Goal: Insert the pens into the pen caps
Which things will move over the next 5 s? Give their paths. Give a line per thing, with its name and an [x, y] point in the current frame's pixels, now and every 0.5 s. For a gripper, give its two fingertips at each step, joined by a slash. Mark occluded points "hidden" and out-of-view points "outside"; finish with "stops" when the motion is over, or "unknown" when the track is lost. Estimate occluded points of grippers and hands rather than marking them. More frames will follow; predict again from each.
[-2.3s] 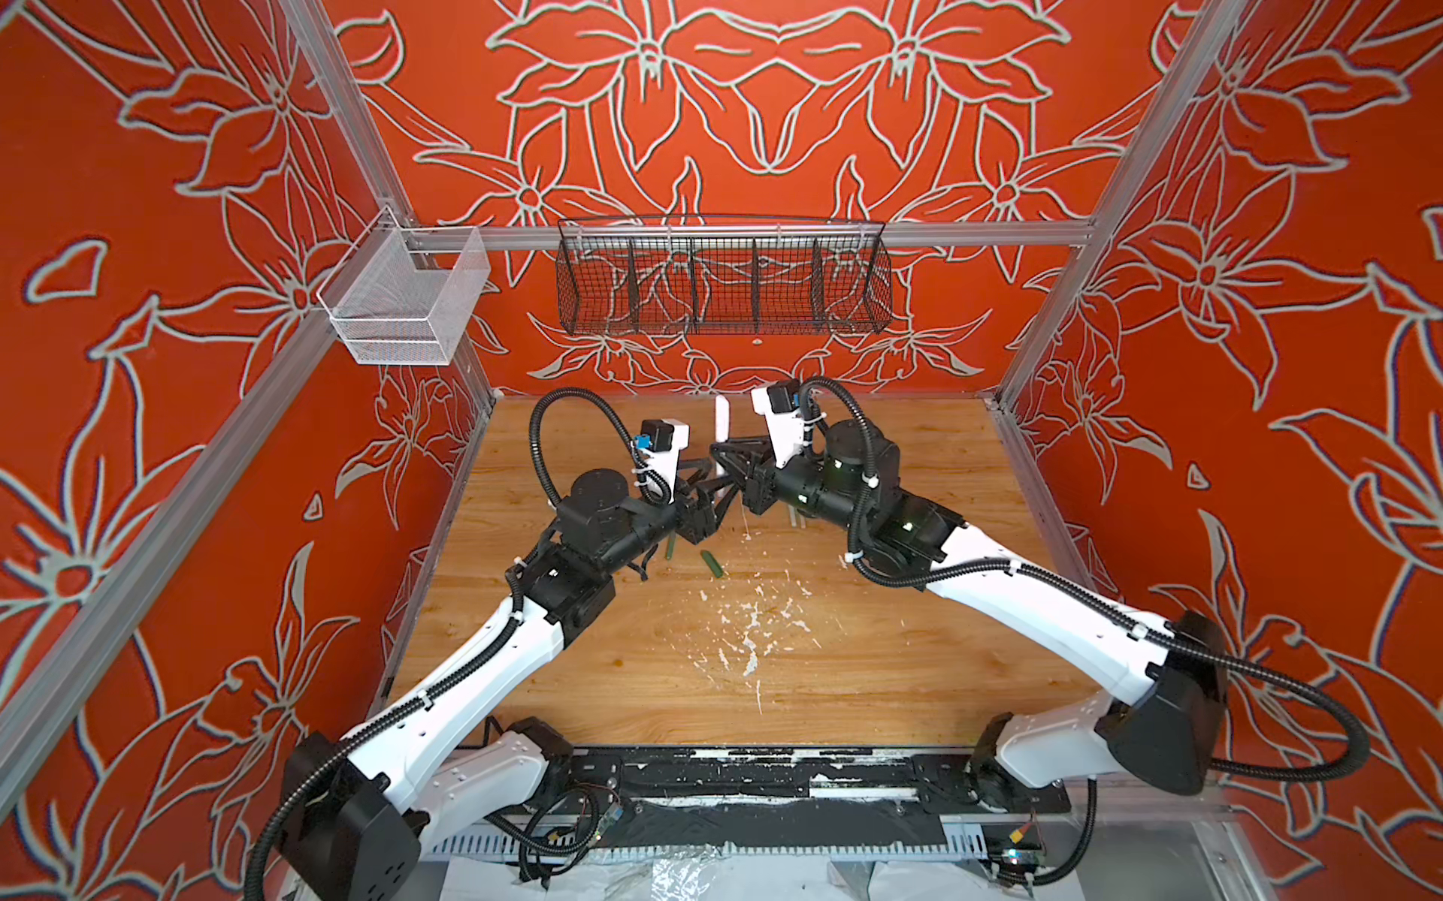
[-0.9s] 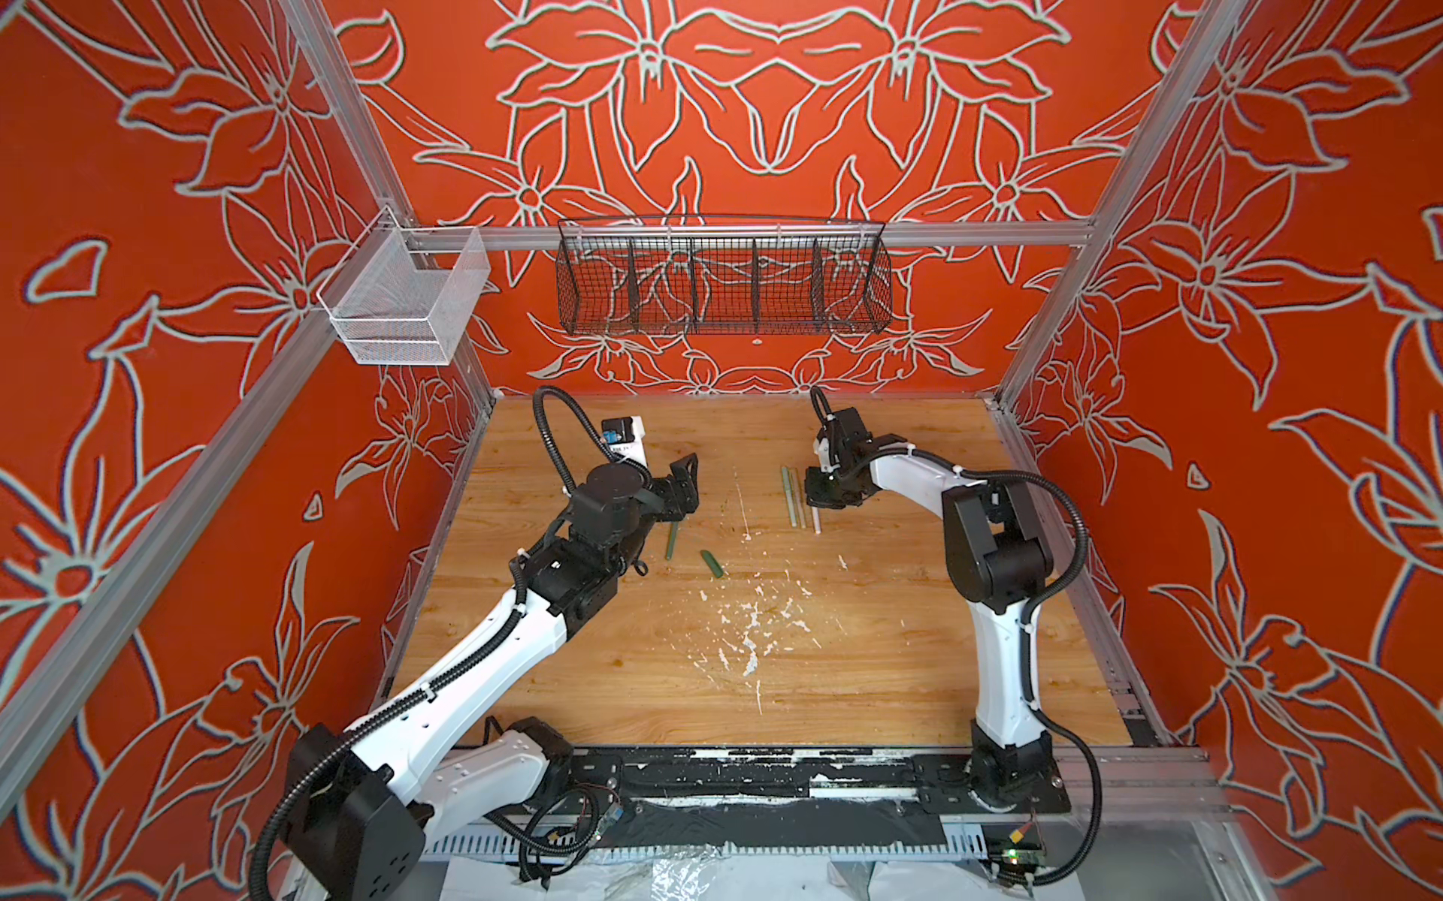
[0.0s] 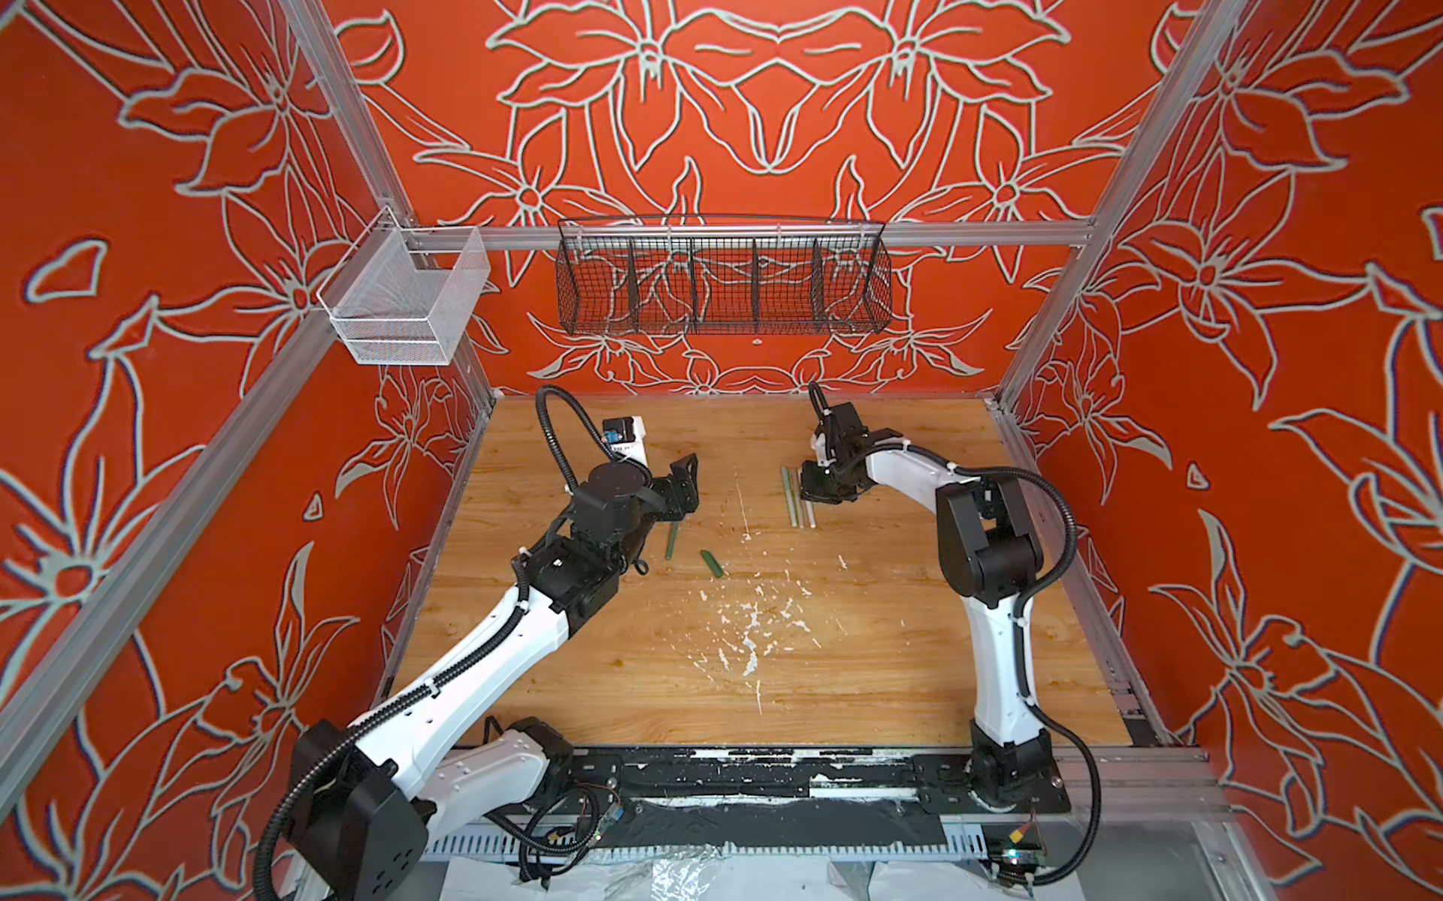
dark green pen: [672, 534] [672, 534] [672, 534] [672, 534] [672, 534] [672, 534] [672, 534] [672, 534] [675, 533] [691, 522] [743, 492]
left gripper: [676, 462]/[695, 455] [668, 484]/[690, 478] [659, 507]/[686, 502] [652, 525]/[683, 520] [656, 532]/[683, 532] [656, 532]/[683, 532] [656, 535]/[683, 535] [658, 539]/[682, 539] [668, 543]/[680, 543] [682, 536]/[693, 536] [736, 503]/[745, 507]
right gripper: [803, 498]/[816, 498] [820, 499]/[826, 506] [837, 501]/[836, 514] [850, 502]/[843, 520] [850, 500]/[843, 515] [850, 498]/[843, 514] [847, 499]/[840, 515] [845, 500]/[839, 516] [841, 501]/[834, 516] [818, 508]/[812, 519] [772, 499]/[768, 508]

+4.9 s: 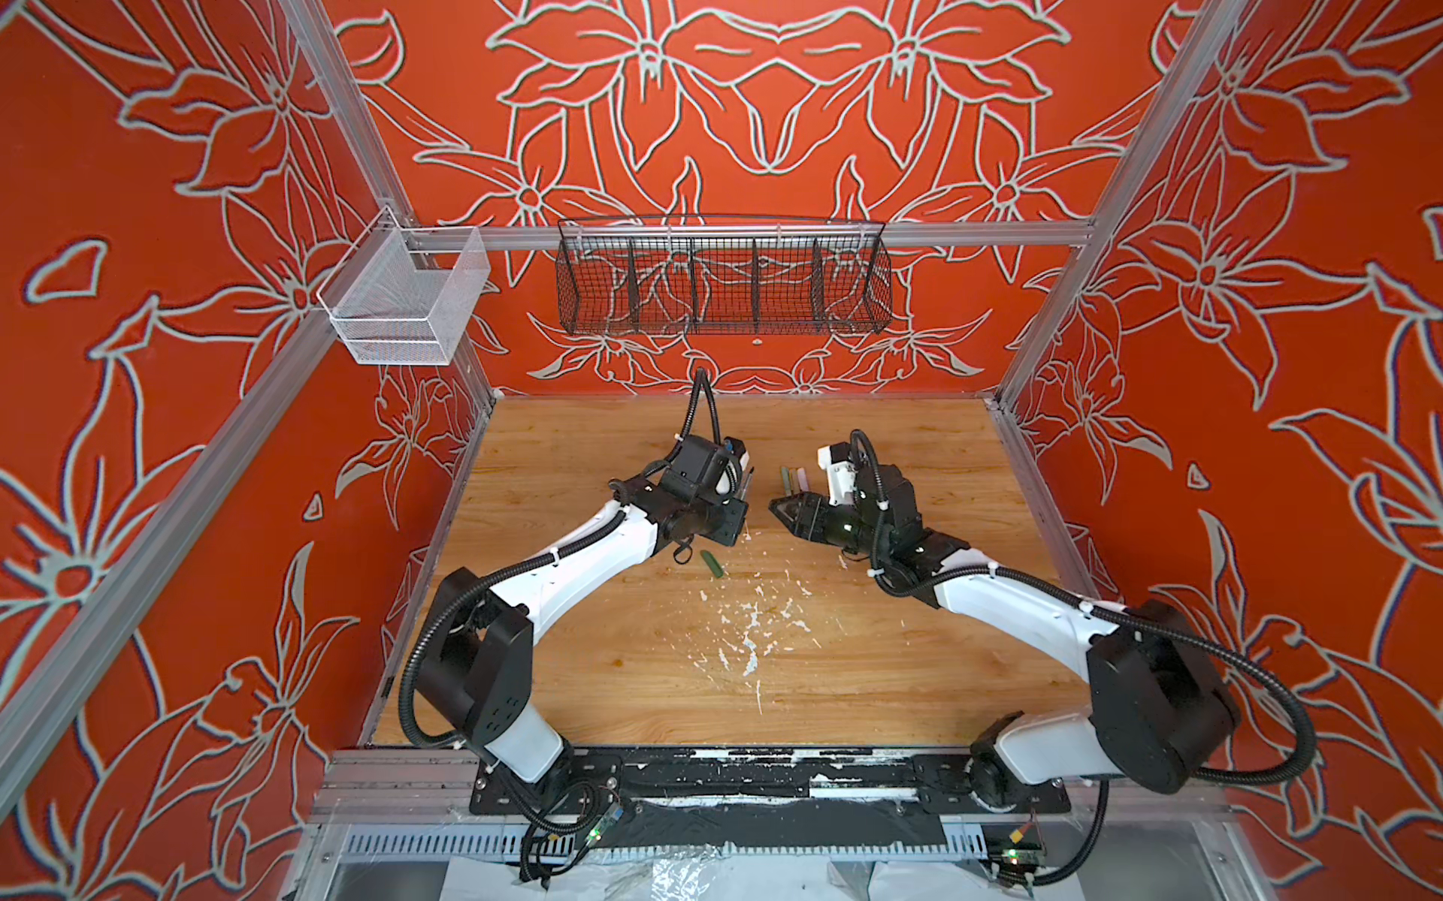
dark green pen: [742, 491] [751, 498] [753, 500] [755, 502] [754, 501] [753, 500] [726, 479] [647, 452] [625, 446] stops
left gripper: [735, 502]/[744, 507] [742, 507]/[751, 512] [747, 512]/[756, 516] [751, 516]/[762, 520] [749, 516]/[761, 520] [749, 516]/[760, 520] [717, 496]/[729, 501] [646, 474]/[659, 472] [627, 466]/[640, 464] stops
right gripper: [773, 500]/[769, 509] [764, 493]/[759, 500] [758, 487]/[753, 496] [758, 489]/[753, 498] [759, 485]/[754, 494] [760, 482]/[755, 491] [774, 474]/[769, 483] [727, 541]/[736, 556] [697, 566]/[713, 581] stops

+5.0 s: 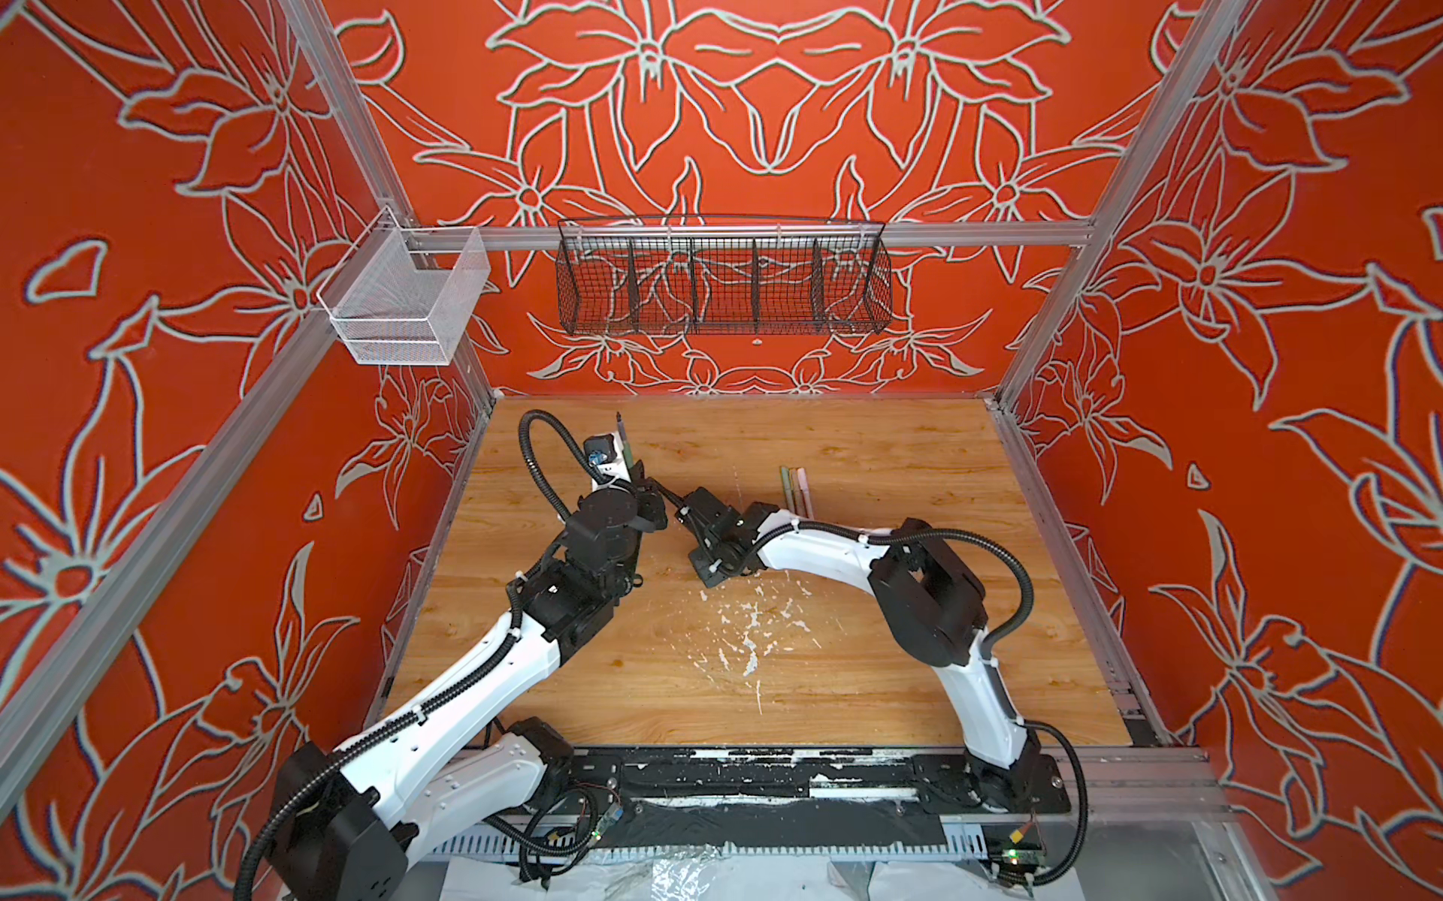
dark green pen: [625, 446] [629, 446] [633, 446] [638, 447] [643, 450] [645, 450] [646, 450] [647, 450] [649, 450] [649, 450] [664, 452]
left gripper: [627, 466]/[640, 464] [630, 466]/[643, 464] [633, 466]/[646, 464] [638, 469]/[651, 467] [643, 472]/[657, 470] [645, 473]/[658, 471] [646, 473]/[659, 471] [647, 473]/[660, 471] [649, 473]/[662, 471] [649, 473]/[663, 471] [663, 474]/[676, 472]
right gripper: [699, 568]/[713, 581] [750, 574]/[763, 583] [790, 585]/[801, 591] [805, 584]/[816, 590] [803, 583]/[814, 590] [799, 584]/[810, 590] [801, 577]/[812, 583] [806, 565]/[817, 574] [806, 571]/[815, 578] [805, 574]/[814, 580] [812, 562]/[821, 569]

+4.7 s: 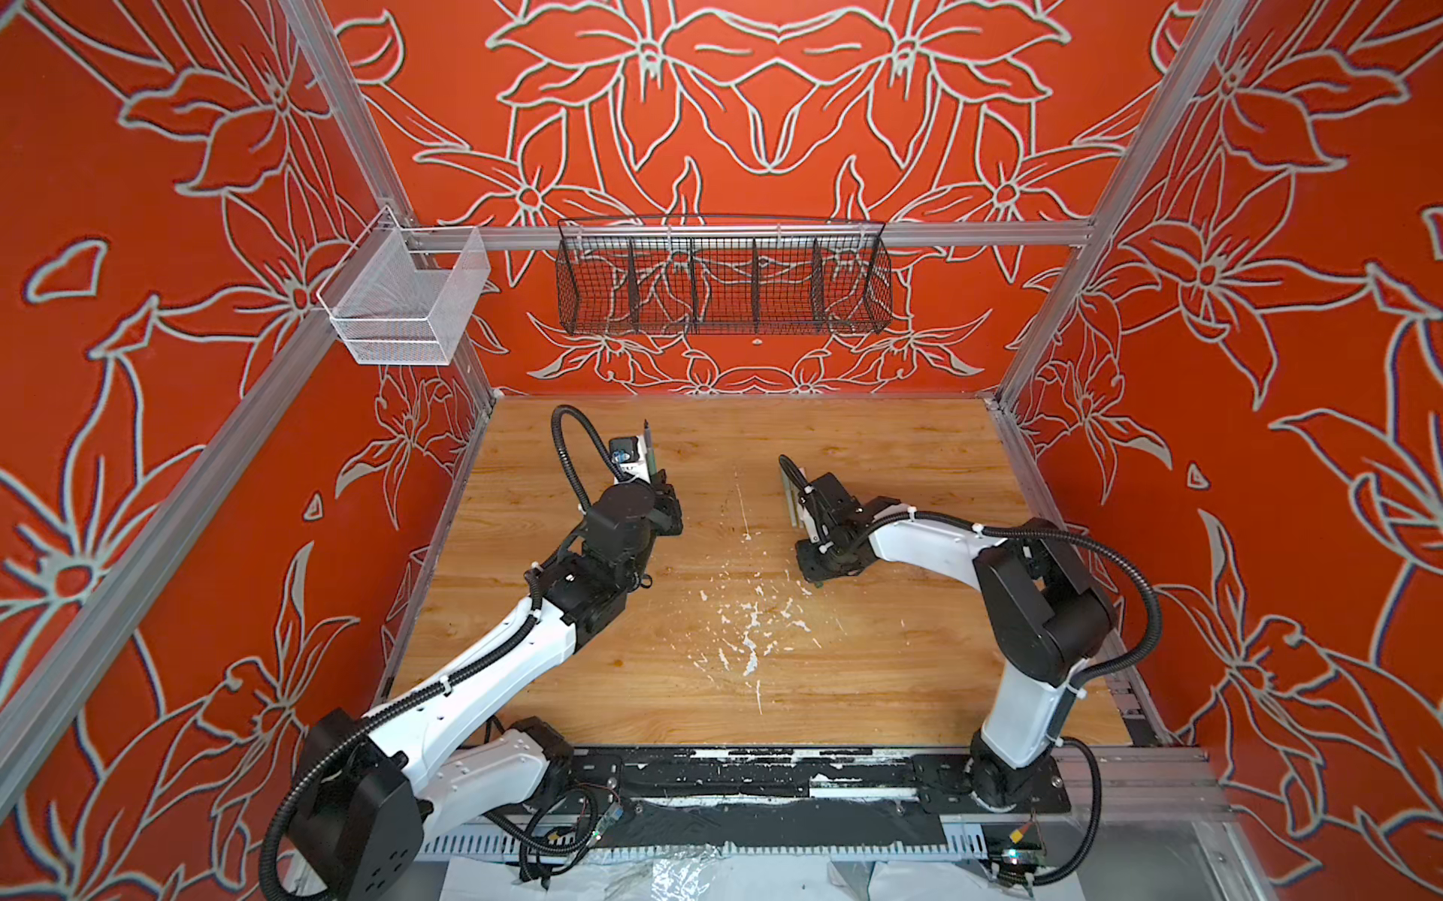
dark green pen: [649, 450] [674, 453] [750, 489] [767, 499] stops
dark green pen cap: hidden hidden [848, 464] [830, 446] [799, 441] [794, 446] [795, 445] [794, 449] [793, 452] stops
left gripper: [649, 473]/[663, 471] [672, 475]/[685, 473] [742, 507]/[753, 511] [757, 518]/[769, 524] stops
right gripper: [805, 574]/[814, 579] [816, 554]/[825, 563] [844, 468]/[838, 475] [831, 442]/[824, 450] [802, 436]/[795, 445] [799, 439]/[792, 448] [800, 440]/[793, 449] [796, 442]/[789, 451] [795, 445]/[788, 454] stops

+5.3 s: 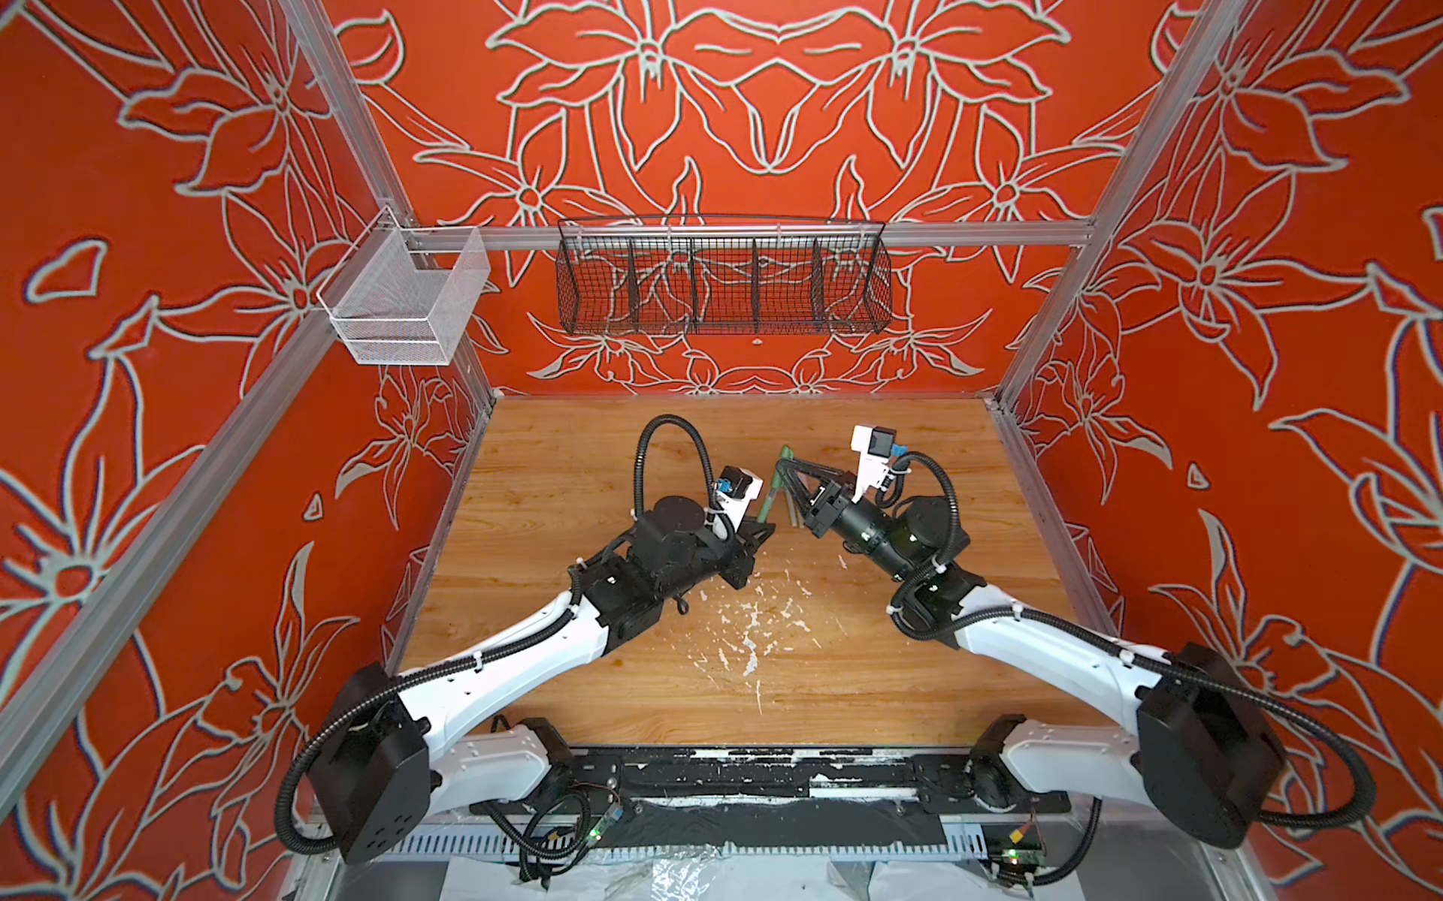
right gripper: [785, 457]/[778, 466] [776, 474]/[771, 483] [781, 488]/[774, 497] [782, 463]/[776, 472] [778, 448]/[771, 457] [770, 455]/[764, 464] [774, 447]/[768, 454] [772, 442]/[767, 450] [764, 447]/[758, 456] [773, 453]/[765, 464] [781, 461]/[774, 474]

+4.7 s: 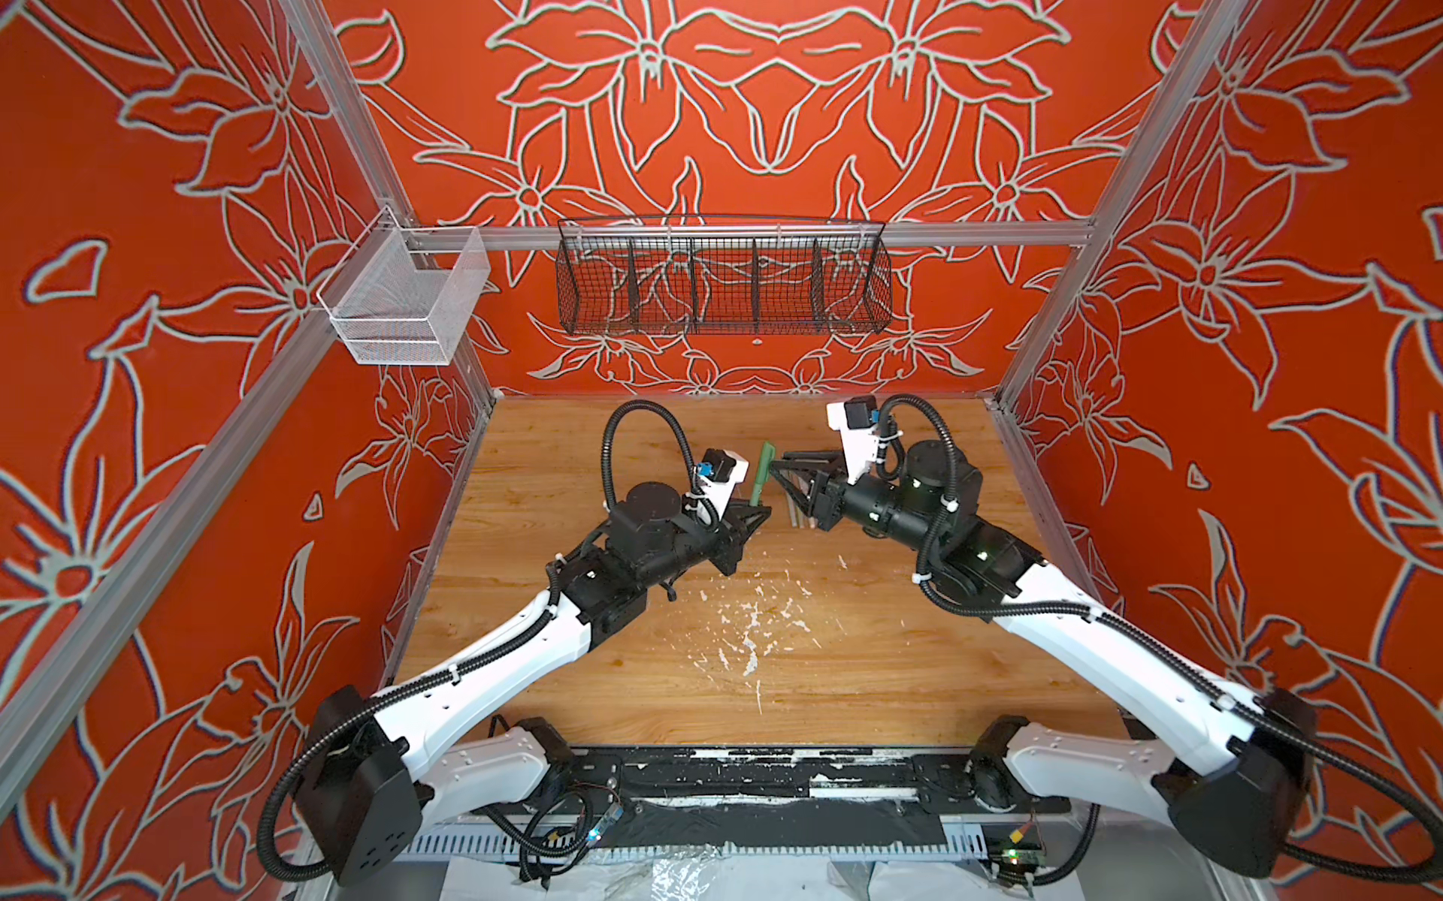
dark green pen: [758, 484] [757, 473] [755, 471] [754, 468] [762, 461] [779, 444] [765, 509] [776, 504] stops
dark green pen cap: [764, 460] [762, 448] [760, 446] [758, 443] [770, 430] [788, 414] [767, 529] [778, 525] stops
left gripper: [751, 505]/[767, 511] [753, 493]/[769, 500] [751, 491]/[764, 498] [749, 489]/[763, 496] [747, 499]/[773, 497] [727, 488]/[751, 472] [704, 475]/[722, 460] stops
right gripper: [780, 455]/[771, 469] [781, 467]/[774, 478] [759, 473]/[754, 484] [747, 470]/[742, 481] [757, 459]/[752, 469] [775, 440]/[771, 449] [760, 516]/[772, 518] [769, 511]/[780, 513] [770, 507]/[782, 509] stops

